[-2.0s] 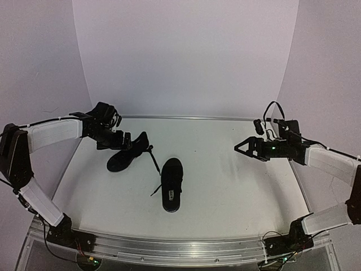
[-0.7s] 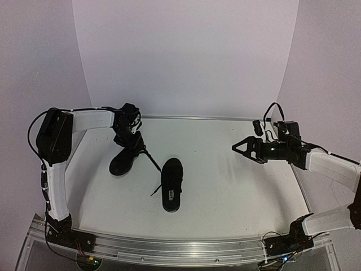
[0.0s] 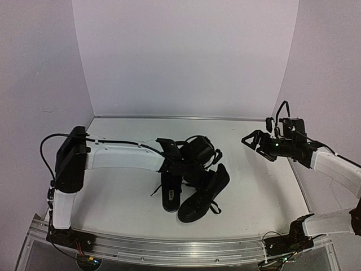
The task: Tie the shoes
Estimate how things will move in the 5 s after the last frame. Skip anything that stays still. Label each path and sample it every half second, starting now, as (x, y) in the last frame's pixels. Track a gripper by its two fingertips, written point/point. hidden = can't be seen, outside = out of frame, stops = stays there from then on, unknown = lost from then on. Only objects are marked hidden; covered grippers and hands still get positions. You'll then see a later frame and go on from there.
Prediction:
black lace-up shoe: (204, 195) (172, 186) (147, 168) (177, 177) (186, 193) (186, 192) (188, 191) (179, 194) stops
black lace-up shoe: (172, 185) (155, 180) (120, 164) (115, 161) stops
left gripper: (210, 189)/(212, 186) (175, 180)/(178, 177) (149, 162)/(151, 160) (182, 173)/(184, 170) (168, 199)/(174, 193) (161, 215)/(168, 211) (170, 195)/(176, 189) (181, 173)/(185, 170) (164, 179)/(166, 176) (153, 195)/(155, 193) (155, 197)/(157, 196)
right gripper: (241, 142)/(242, 139) (244, 142)/(245, 139) (243, 143)/(244, 141) (243, 142)/(243, 140) (228, 153)/(228, 150) (206, 165)/(206, 163) (201, 184)/(202, 181) (194, 202)/(194, 199) (192, 186)/(191, 183) (186, 201)/(183, 194) (184, 201)/(181, 196)

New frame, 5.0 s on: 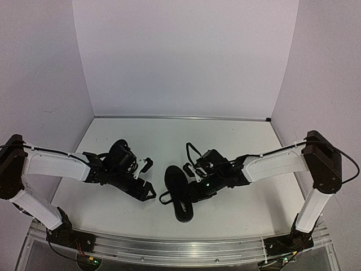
black lace-up shoe: (179, 194) (181, 192) (192, 184) (195, 181) (197, 180) (198, 180) (200, 179) (200, 179) (200, 178) (205, 179) (196, 188)
left gripper: (155, 197)/(156, 195) (159, 203)/(161, 200) (165, 210)/(166, 208) (179, 207)/(181, 205) (184, 203)/(187, 201) (179, 199)/(182, 197) (174, 195)/(177, 194) (183, 190)/(185, 188) (180, 179)/(180, 177) (162, 168)/(162, 166) (153, 175)/(154, 173)
right gripper: (184, 202)/(181, 196) (188, 196)/(187, 192) (195, 186)/(194, 183) (198, 182)/(197, 180) (199, 181)/(199, 178) (200, 181)/(200, 178) (203, 180)/(202, 177) (204, 180)/(203, 177) (205, 180)/(204, 177) (210, 180)/(209, 177) (200, 188)/(200, 185)

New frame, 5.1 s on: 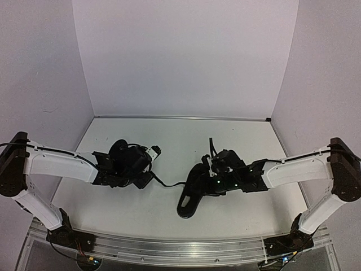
left gripper: (152, 177)/(153, 176) (147, 180)/(149, 177) (147, 179)/(149, 177) (147, 180)/(149, 177) (145, 178)/(147, 175) (143, 180)/(146, 176) (145, 181)/(147, 178) (147, 173)/(148, 171) (133, 153)/(134, 152) (131, 149)/(131, 147) (138, 155)/(138, 153)
right gripper: (197, 190)/(197, 187) (207, 166)/(206, 164) (214, 174)/(213, 171) (214, 179)/(213, 176) (217, 180)/(215, 178) (219, 179)/(217, 178) (216, 179)/(215, 177) (216, 172)/(215, 171) (246, 141)/(245, 139) (252, 143)/(251, 141) (209, 141)/(209, 139)

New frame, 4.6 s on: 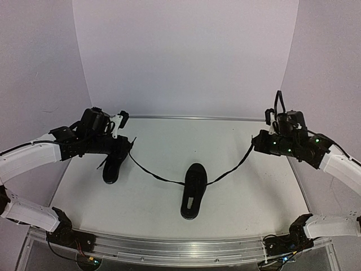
left gripper: (130, 148)/(131, 146) (139, 156)/(140, 155) (146, 163)/(146, 161) (151, 164)/(151, 163) (162, 160)/(162, 159) (170, 155)/(170, 153) (180, 160)/(180, 158) (188, 173)/(188, 171) (190, 188)/(190, 186) (191, 189)/(191, 188) (193, 187)/(193, 185)
right gripper: (253, 143)/(252, 142) (198, 140)/(198, 138) (173, 141)/(173, 139) (187, 155)/(186, 152) (193, 177)/(192, 172) (195, 180)/(193, 176) (195, 177)/(193, 172) (194, 178)/(193, 173) (194, 178)/(192, 173) (193, 178)/(192, 173) (198, 179)/(197, 175)

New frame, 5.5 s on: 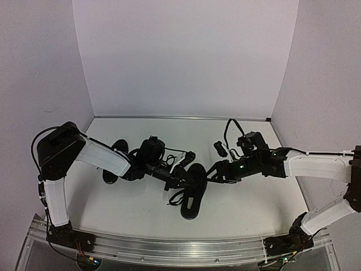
left gripper: (196, 184)/(196, 182) (196, 184)/(196, 183) (195, 184)/(195, 183) (193, 184)/(193, 183) (188, 183)/(188, 182) (188, 186)/(188, 181) (188, 189)/(190, 182) (189, 190)/(191, 185) (189, 190)/(191, 185) (187, 189)/(188, 183) (176, 186)/(176, 181)
right gripper: (204, 180)/(203, 177) (203, 179)/(202, 177) (201, 180)/(201, 177) (201, 180)/(201, 177) (202, 180)/(202, 178) (202, 189)/(201, 183) (202, 190)/(201, 183) (201, 188)/(200, 182) (200, 190)/(199, 183) (200, 191)/(198, 185) (202, 189)/(202, 186)

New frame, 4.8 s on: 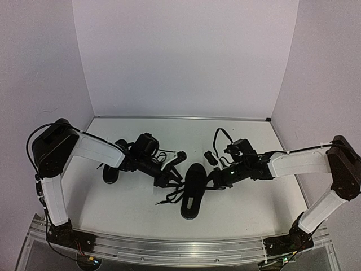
left gripper: (182, 186)/(183, 179) (162, 187)/(164, 185) (163, 196)/(165, 193) (166, 205)/(169, 203) (165, 197)/(167, 195) (151, 182)/(152, 180) (138, 168)/(139, 166) (140, 169)/(140, 167) (134, 163)/(135, 162) (121, 162)/(122, 160) (118, 169)/(118, 167)
right gripper: (202, 188)/(201, 186) (204, 190)/(203, 187) (204, 188)/(204, 185) (204, 185)/(204, 183) (209, 186)/(209, 185) (220, 193)/(221, 190) (229, 198)/(230, 195) (208, 190)/(208, 188) (219, 183)/(219, 181) (258, 177)/(258, 175) (265, 185)/(265, 183)

